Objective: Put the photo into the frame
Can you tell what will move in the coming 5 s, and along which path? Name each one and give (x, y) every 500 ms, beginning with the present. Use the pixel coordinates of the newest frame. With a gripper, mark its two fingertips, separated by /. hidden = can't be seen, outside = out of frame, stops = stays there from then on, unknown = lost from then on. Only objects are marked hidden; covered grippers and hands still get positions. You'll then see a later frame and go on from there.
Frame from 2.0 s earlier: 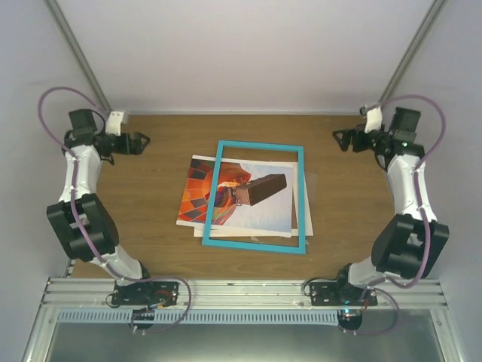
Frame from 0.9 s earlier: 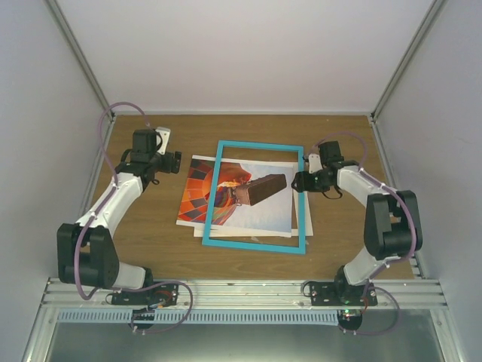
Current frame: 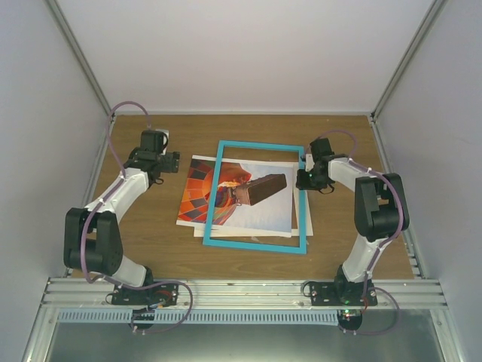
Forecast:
turquoise wooden picture frame: (258, 195) (264, 199) (273, 175) (273, 144) (273, 136) (271, 134) (265, 116) (234, 83) (206, 89) (202, 89) (203, 82)
robot's left gripper: (146, 154)/(173, 157) (148, 150)/(176, 153) (166, 138)/(192, 144) (208, 136)/(215, 147) (241, 139)/(232, 152) (244, 134)/(238, 140) (248, 124)/(245, 126) (241, 66)/(243, 66) (237, 78)/(243, 78) stops
robot's right gripper: (297, 186)/(305, 186) (300, 183)/(306, 183) (313, 168)/(318, 170) (310, 143)/(314, 144) (308, 126)/(311, 128) (296, 127)/(298, 127) (293, 110)/(304, 110) (300, 100)/(319, 95) (270, 112)/(288, 97) (242, 119)/(262, 103) (244, 111)/(252, 106)

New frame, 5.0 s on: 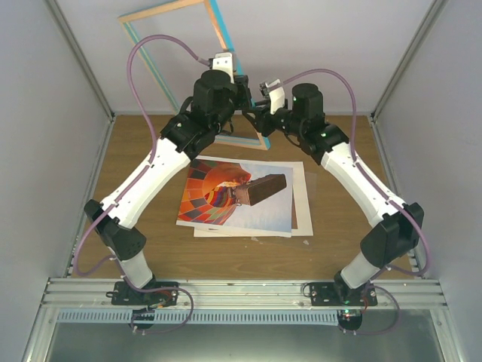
turquoise wooden picture frame: (203, 82) (210, 86) (268, 80) (324, 93) (374, 101) (391, 107) (383, 117) (363, 134) (339, 150) (329, 162) (328, 167)
hot-air balloon photo: (237, 195) (237, 195) (237, 195) (237, 195) (237, 195) (235, 195) (228, 195) (211, 202) (192, 208) (180, 210) (179, 209)
white mat board: (253, 198) (253, 198) (253, 198) (253, 198) (253, 198) (251, 198) (244, 198) (225, 202) (207, 207) (195, 207) (194, 206)
brown backing board: (249, 197) (249, 197) (249, 197) (249, 197) (249, 197) (247, 197) (242, 197) (224, 201) (207, 205) (196, 206) (195, 205)
clear plastic pane: (258, 201) (258, 201) (258, 201) (258, 201) (258, 201) (256, 200) (249, 199) (230, 202) (213, 205) (202, 206) (201, 204)
robot's left gripper: (240, 78)/(246, 77) (241, 76)/(252, 76) (250, 85)/(277, 97) (301, 177)/(307, 202) (326, 200)/(328, 222) (324, 197)/(326, 219) (307, 189)/(309, 208) (284, 182)/(288, 200) (266, 177)/(269, 194) (266, 184)/(267, 206) (265, 217)/(259, 243)
robot's right gripper: (244, 111)/(252, 106) (246, 111)/(251, 107) (300, 103)/(305, 102) (362, 100)/(368, 100) (408, 117)/(416, 119) (415, 121)/(424, 123) (407, 126)/(415, 128) (390, 141)/(397, 143) (371, 153)/(376, 155) (368, 164)/(372, 167) (368, 169)/(371, 172)

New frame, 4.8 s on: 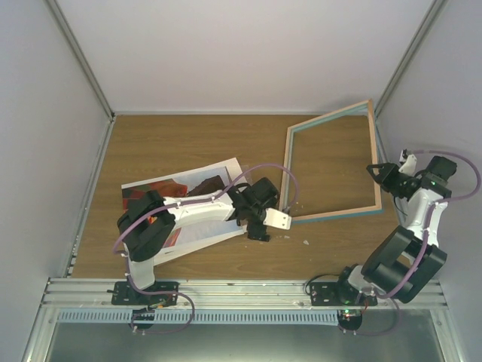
turquoise wooden picture frame: (329, 166) (326, 168) (322, 170) (300, 173) (284, 183) (278, 190) (277, 192) (277, 192) (277, 192) (277, 192) (281, 189)
hot-air balloon photo: (180, 209) (178, 208) (165, 203) (147, 202) (141, 201) stops
white mat board: (195, 207) (193, 205) (179, 199) (161, 194) (154, 193) stops
brown backing board: (196, 205) (194, 204) (182, 199) (166, 196) (161, 195) stops
clear plastic pane: (202, 205) (200, 203) (186, 196) (168, 191) (162, 189) stops
robot's left gripper: (274, 210)/(269, 238) (264, 209)/(260, 236) (252, 180)/(253, 205) (224, 157)/(229, 180) (214, 154)/(224, 175) (207, 146)/(221, 165) (152, 154)/(171, 166) (129, 183)/(147, 194) (127, 157)/(148, 166) (132, 151)/(151, 153) (132, 152)/(149, 153)
robot's right gripper: (368, 168)/(372, 171) (367, 170)/(370, 174) (363, 174)/(366, 177) (338, 178)/(340, 181) (321, 185)/(323, 188) (321, 190)/(334, 202) (280, 168)/(295, 166) (217, 194)/(228, 185) (206, 185)/(222, 190) (205, 176)/(223, 187) (209, 170)/(225, 180)

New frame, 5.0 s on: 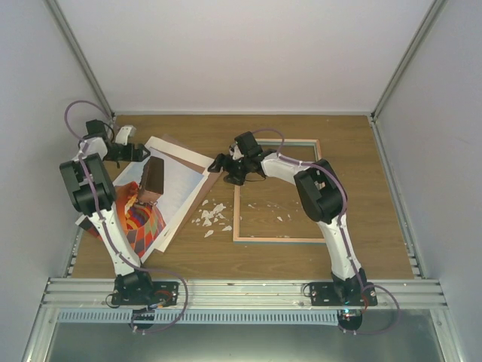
hot-air balloon photo: (142, 203) (143, 204) (144, 205) (145, 206) (145, 206) (145, 206) (146, 206) (148, 204) (152, 199) (154, 194) (154, 193)
clear plastic pane: (163, 189) (163, 189) (164, 189) (164, 189) (164, 189) (165, 189) (165, 188) (166, 185) (169, 180) (174, 164) (193, 129)
robot's left gripper: (133, 152)/(149, 153) (141, 157)/(153, 158) (143, 157)/(151, 159) (143, 157)/(151, 159) (143, 157)/(151, 159) (144, 157)/(151, 159) (144, 157)/(151, 159) (144, 157)/(151, 159) (142, 157)/(154, 159) (128, 152)/(144, 156) (130, 178)/(145, 180)
robot's right gripper: (209, 170)/(225, 180) (209, 169)/(221, 177) (215, 171)/(221, 175) (219, 170)/(223, 173) (220, 167)/(228, 172) (221, 168)/(225, 171) (219, 164)/(221, 165) (215, 158)/(217, 159) (217, 154)/(218, 155) (221, 132)/(221, 132) (228, 103)/(228, 103)

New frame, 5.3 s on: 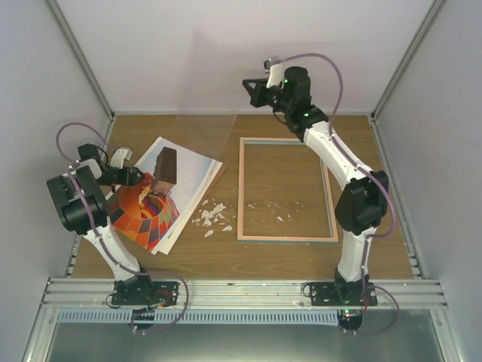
turquoise wooden picture frame: (285, 189) (285, 189) (285, 189) (285, 189) (285, 189) (285, 189) (285, 189) (285, 189) (274, 189) (267, 189) (267, 189)
clear plastic pane: (209, 106) (236, 60) (220, 82) (223, 106) (226, 129) (224, 139) (239, 150) (254, 160) (267, 172) (273, 182) (272, 185)
robot's left gripper: (129, 174)/(144, 176) (126, 165)/(143, 167) (120, 106)/(140, 123) (171, 123)/(179, 145) (187, 149)/(187, 149) (192, 149)/(192, 149) (211, 155)/(211, 155) (221, 159)/(221, 159) (234, 165)/(234, 165) (248, 172)/(248, 172) (248, 172)/(248, 172)
robot's right gripper: (244, 82)/(245, 82) (269, 50)/(269, 50) (283, 71)/(283, 70) (291, 94)/(291, 94) (299, 101)/(299, 99) (333, 120)/(351, 113) (351, 174)/(361, 171) (336, 187)/(342, 184) (318, 187)/(323, 184) (323, 185)/(328, 184) (327, 184)/(332, 183)

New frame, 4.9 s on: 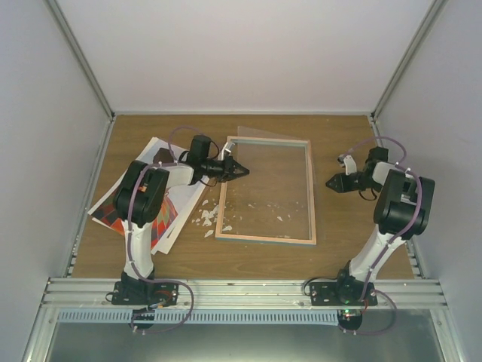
robot's left gripper: (248, 172)/(248, 172) (244, 174)/(244, 174) (240, 176)/(240, 176) (239, 175)/(239, 175) (235, 177)/(239, 176) (233, 175)/(244, 173) (227, 169)/(248, 170) (223, 157)/(247, 164) (209, 141)/(230, 150) (203, 143)/(222, 153) (205, 165)/(222, 177)
robot's right gripper: (327, 184)/(332, 184) (329, 175)/(335, 175) (328, 174)/(335, 174) (328, 174)/(334, 173) (328, 174)/(334, 173) (328, 173)/(334, 173) (328, 173)/(334, 173) (329, 165)/(336, 164) (287, 142)/(294, 138) (268, 159)/(274, 156) (289, 150)/(298, 146)

